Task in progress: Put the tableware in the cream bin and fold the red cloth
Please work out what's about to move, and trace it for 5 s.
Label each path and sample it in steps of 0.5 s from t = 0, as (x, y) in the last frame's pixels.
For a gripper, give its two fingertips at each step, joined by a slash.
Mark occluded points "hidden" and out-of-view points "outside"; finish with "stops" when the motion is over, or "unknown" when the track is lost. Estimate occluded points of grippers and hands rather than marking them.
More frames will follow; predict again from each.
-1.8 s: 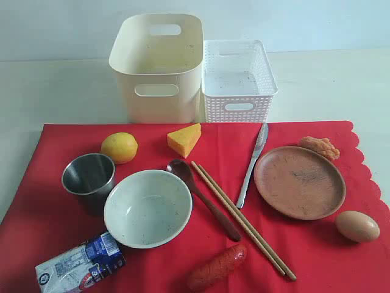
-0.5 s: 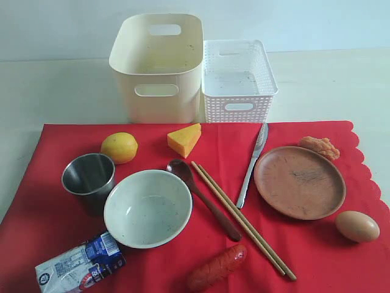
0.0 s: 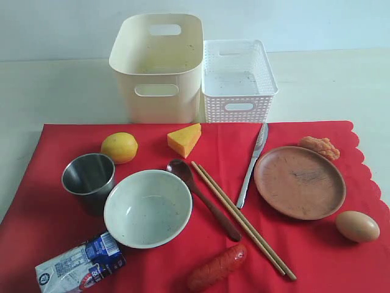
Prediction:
orange fried nugget: (319, 147) (319, 147) (319, 147) (319, 147) (319, 147) (317, 143) (316, 131) (311, 107) (298, 66) (258, 63) (242, 87)
robot's right gripper: outside outside (371, 104)/(371, 104) (276, 126)/(299, 123) (309, 142)/(336, 140) (304, 139)/(326, 137) (307, 137)/(325, 136) (321, 109)/(325, 108) (323, 52)/(327, 52) (247, 48)/(251, 48) (229, 71)/(247, 68)

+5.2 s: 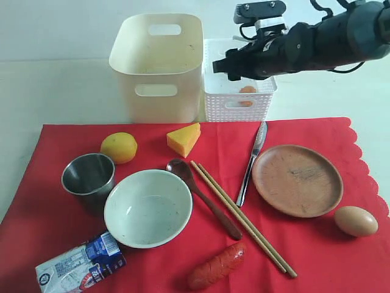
brown egg: (355, 221) (355, 221) (355, 221) hidden hidden hidden hidden (362, 171) (355, 143) hidden hidden
robot's right gripper: (224, 69)/(252, 65) (252, 62)/(289, 52) (320, 185)/(363, 176) (324, 207)/(366, 197) (329, 212)/(373, 205) (330, 221)/(365, 216) (335, 215)/(371, 212) (342, 163)/(380, 166) (330, 131)/(367, 134) (252, 66)/(285, 65) (218, 68)/(245, 64)

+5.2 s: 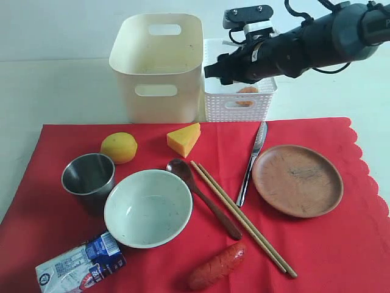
yellow cheese wedge: (184, 139) (184, 139) (184, 139) (184, 139) (184, 139) (184, 139) (184, 139) (181, 141) (182, 109) (186, 71) (214, 79)
robot's right gripper: (216, 73)/(242, 69) (214, 74)/(244, 70) (218, 75)/(252, 67) (230, 34)/(241, 30) (175, 89)/(176, 88) (149, 144)/(188, 119) (162, 145)/(200, 122) (163, 150)/(196, 128) (169, 144)/(198, 125) (171, 74)/(205, 50) (216, 78)/(247, 68)

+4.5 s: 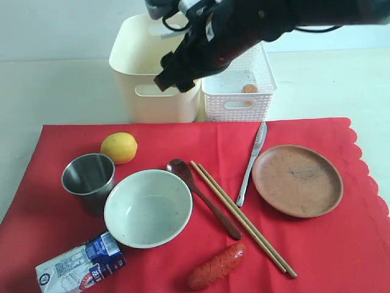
yellow cheese wedge: (184, 70) (212, 78) (232, 86) (235, 93) (239, 99) (242, 104) stops
yellow lemon: (119, 148) (119, 148) (119, 148) (119, 148) (119, 148) (119, 148) (120, 141) (132, 82) (197, 42) (223, 50) (229, 71)
robot's right gripper: (169, 80)/(203, 57) (215, 72)/(248, 62) (217, 76)/(255, 67) (188, 62)/(192, 60) (122, 121)/(140, 109) (99, 142)/(131, 120) (106, 157)/(133, 136) (100, 95)/(131, 73) (180, 34)/(213, 18) (227, 49)/(258, 39) (214, 71)/(242, 66)

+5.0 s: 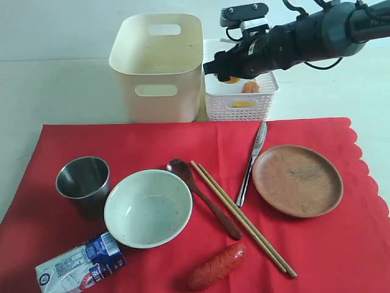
yellow lemon: (230, 73) (229, 80) (229, 84) stops
red sausage: (217, 267) (217, 267) (217, 267) (217, 267) (217, 267) (217, 267) hidden hidden (224, 158) (252, 48) (260, 34)
robot's right gripper: (214, 70)/(242, 65) (212, 67)/(250, 59) (253, 32)/(258, 32) (280, 55)/(280, 55) (247, 199)/(248, 198) (204, 285)/(221, 235) outside/(222, 249) (218, 292)/(225, 265) (180, 189)/(195, 159) (253, 46)/(276, 34) (241, 42)/(258, 35)

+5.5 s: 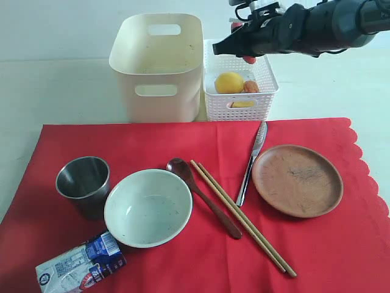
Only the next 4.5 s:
red sausage: (243, 43) (241, 76) (236, 77) (231, 79) (229, 80) hidden hidden hidden (229, 80) (229, 80)
robot's right gripper: (230, 43)/(245, 39) (229, 47)/(256, 42) (235, 42)/(260, 32) (271, 32)/(272, 32) (231, 147)/(231, 147) (162, 184)/(175, 168) (91, 213)/(91, 212) (47, 268)/(50, 230) (63, 286)/(61, 237) outside/(87, 252)

